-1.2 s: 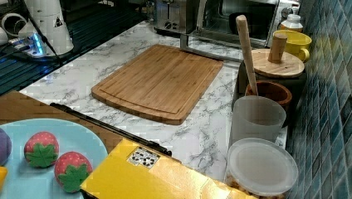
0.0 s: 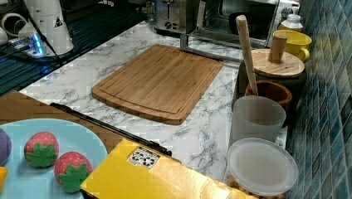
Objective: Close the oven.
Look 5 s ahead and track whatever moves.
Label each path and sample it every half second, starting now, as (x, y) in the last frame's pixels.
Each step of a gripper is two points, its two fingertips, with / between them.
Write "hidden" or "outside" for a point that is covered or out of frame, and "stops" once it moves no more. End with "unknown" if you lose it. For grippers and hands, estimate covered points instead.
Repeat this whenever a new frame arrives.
toaster oven door: (223, 45) (223, 45) (223, 45) (223, 45) (223, 45) (223, 45) (223, 44) (224, 43) (226, 37) (228, 30) (230, 24)
robot gripper: outside outside (193, 24)/(208, 26) (191, 37)/(208, 39) (191, 46)/(209, 47) (194, 46)/(210, 46) (196, 46)/(211, 46) (200, 44)/(213, 44) (207, 34)/(217, 34) (214, 23)/(221, 24) (222, 13)/(225, 14)

